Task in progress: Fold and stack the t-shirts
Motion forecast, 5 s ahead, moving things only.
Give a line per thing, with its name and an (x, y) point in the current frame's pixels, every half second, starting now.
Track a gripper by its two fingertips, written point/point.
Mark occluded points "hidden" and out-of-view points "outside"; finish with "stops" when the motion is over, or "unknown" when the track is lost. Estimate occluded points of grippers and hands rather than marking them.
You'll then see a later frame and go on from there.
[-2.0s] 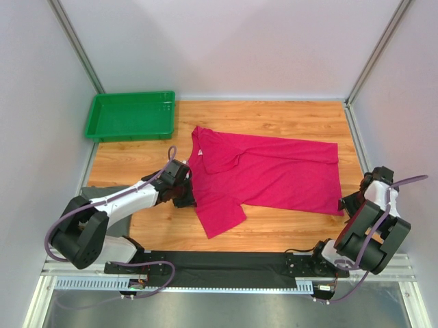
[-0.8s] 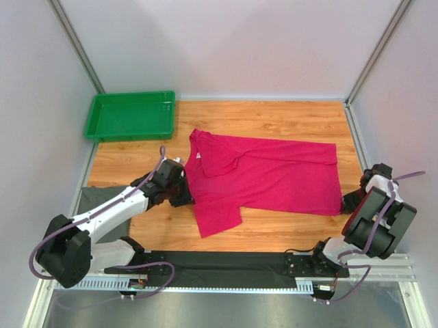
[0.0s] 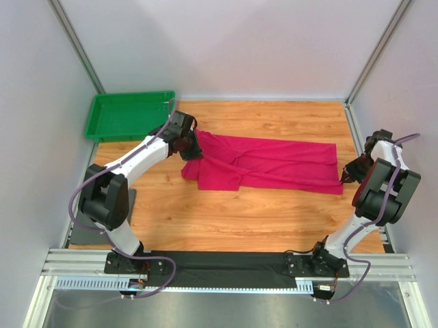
robot's left gripper: (202, 157)/(202, 157) (202, 146)/(202, 146) (200, 146)/(200, 146) (199, 144)/(200, 143) (190, 148)/(191, 148) (194, 165)/(194, 165) (187, 170)/(187, 170) (186, 166)/(188, 166) (196, 163)/(201, 163) stops
robot's right gripper: (343, 183)/(343, 183) (341, 171)/(341, 171) (340, 167)/(340, 167) (341, 162)/(342, 162) (339, 154)/(345, 159) (317, 169)/(317, 170) (320, 180)/(321, 180) (324, 172)/(326, 173) (301, 170)/(307, 175) (246, 164)/(254, 169) (237, 168)/(243, 172)

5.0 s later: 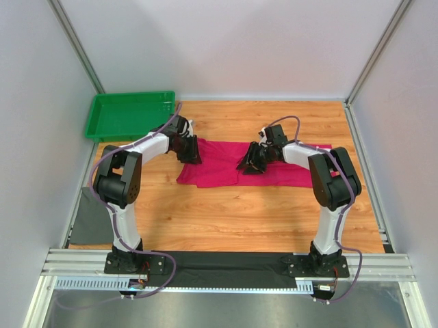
robot's left gripper: (197, 163)/(201, 162) (194, 164)/(199, 163) (197, 160)/(197, 160) (197, 154)/(197, 154) (199, 151)/(199, 151) (188, 152)/(195, 149) (209, 163)/(217, 160) (202, 165)/(220, 159) (206, 162)/(226, 155) (209, 160)/(228, 155) (212, 151)/(230, 149)
robot's right gripper: (237, 169)/(243, 172) (237, 170)/(239, 172) (236, 170)/(236, 170) (235, 163)/(235, 163) (238, 165)/(238, 165) (247, 158)/(256, 162) (281, 146)/(294, 148) (274, 154)/(293, 153) (259, 163)/(276, 154) (261, 165)/(278, 156) (259, 177)/(280, 173)

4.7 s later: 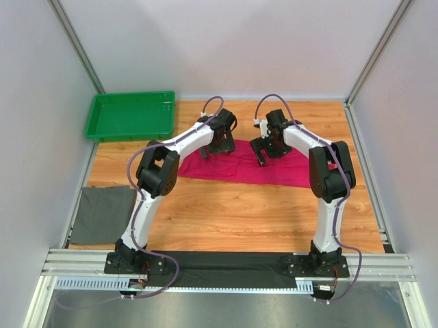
pink t-shirt: (255, 161) (249, 173) (241, 181) (234, 183) (234, 183) (235, 182) (238, 179) (239, 174) stops
robot's left gripper: (209, 158)/(227, 153) (215, 148)/(232, 147) (224, 133)/(235, 129) (223, 130)/(234, 125) (224, 134)/(239, 133) (226, 137)/(240, 135) (232, 135)/(246, 133) (237, 129)/(248, 124) (235, 130)/(247, 124) (228, 118)/(242, 112) (203, 209)/(216, 209)
robot's right gripper: (262, 165)/(279, 157) (253, 186)/(274, 183) (217, 185)/(237, 195) (224, 184)/(247, 186) (240, 182)/(265, 182) (240, 195)/(264, 195) (233, 213)/(257, 209) (228, 226)/(252, 222) (230, 229)/(254, 226) (254, 196)/(280, 196) (274, 223)/(280, 225)

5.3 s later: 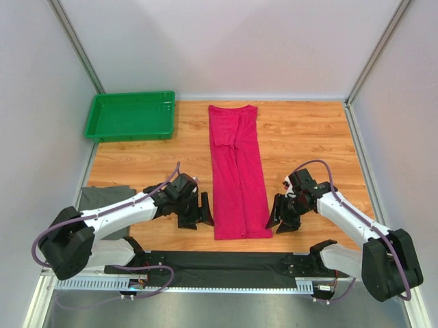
pink t-shirt: (239, 175) (239, 175) (238, 176) (238, 177) (237, 174) (236, 159) (236, 154) stops
robot's left gripper: (197, 228)/(213, 224) (206, 236)/(219, 231) (213, 237)/(221, 233) (218, 237)/(218, 237) (212, 240)/(212, 240) (213, 185)/(213, 185) (213, 162)/(213, 162) (214, 156)/(214, 156) (205, 143)/(213, 141) (224, 163)/(226, 163) (221, 165)/(226, 164)
robot's right gripper: (266, 228)/(275, 232) (266, 233)/(276, 237) (265, 232)/(272, 236) (266, 235)/(266, 235) (266, 240)/(266, 240) (263, 189)/(263, 189) (260, 159)/(260, 159) (259, 156)/(259, 156) (260, 143)/(265, 146) (242, 163)/(243, 163) (248, 168)/(251, 169)

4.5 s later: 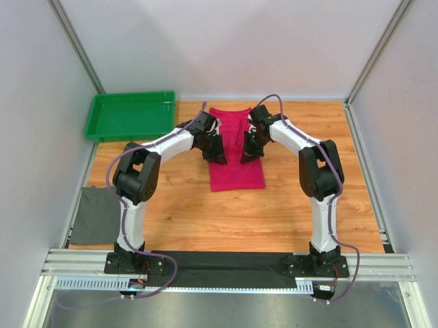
pink t-shirt: (235, 150) (236, 152) (236, 154) (236, 172) (236, 180) stops
robot's left gripper: (224, 163)/(226, 163) (221, 165)/(226, 164) (218, 189)/(221, 188) (207, 221)/(213, 221) (223, 186)/(226, 186) (219, 188)/(225, 188) (201, 176)/(208, 176) (209, 183)/(214, 182) (197, 185)/(205, 184) (196, 231)/(205, 227) (205, 227)/(212, 217)
robot's right gripper: (242, 163)/(243, 163) (248, 168)/(251, 169) (256, 186)/(256, 186) (267, 221)/(269, 221) (250, 181)/(251, 181) (253, 182)/(255, 183) (259, 172)/(264, 175) (255, 180)/(256, 181) (263, 183)/(270, 186) (263, 226)/(270, 232) (261, 221)/(268, 227)

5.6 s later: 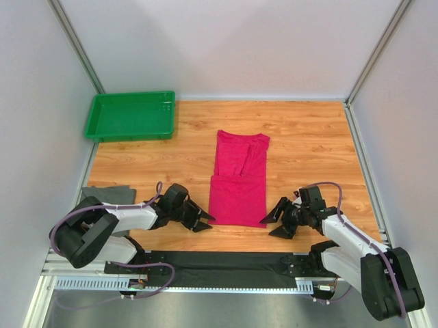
pink t-shirt: (239, 180) (239, 180) (239, 180) (239, 180) (238, 185) (234, 197) (231, 208) (232, 201) (234, 183) (234, 170) (233, 160)
robot's left gripper: (211, 226)/(214, 219) (211, 219)/(211, 219) (210, 217)/(210, 217) (211, 217)/(211, 217) (209, 221)/(209, 221) (205, 229)/(205, 229) (200, 251)/(200, 251) (205, 218)/(205, 218) (212, 166)/(212, 166) (210, 145)/(211, 144) (193, 142)/(209, 136)
robot's right gripper: (260, 223)/(268, 233) (255, 222)/(262, 233) (256, 221)/(260, 231) (256, 220)/(260, 229) (257, 226)/(257, 226) (262, 237)/(262, 237) (260, 254)/(260, 254) (264, 234)/(264, 234) (262, 177)/(262, 177) (257, 136)/(265, 143) (263, 146)/(272, 153)

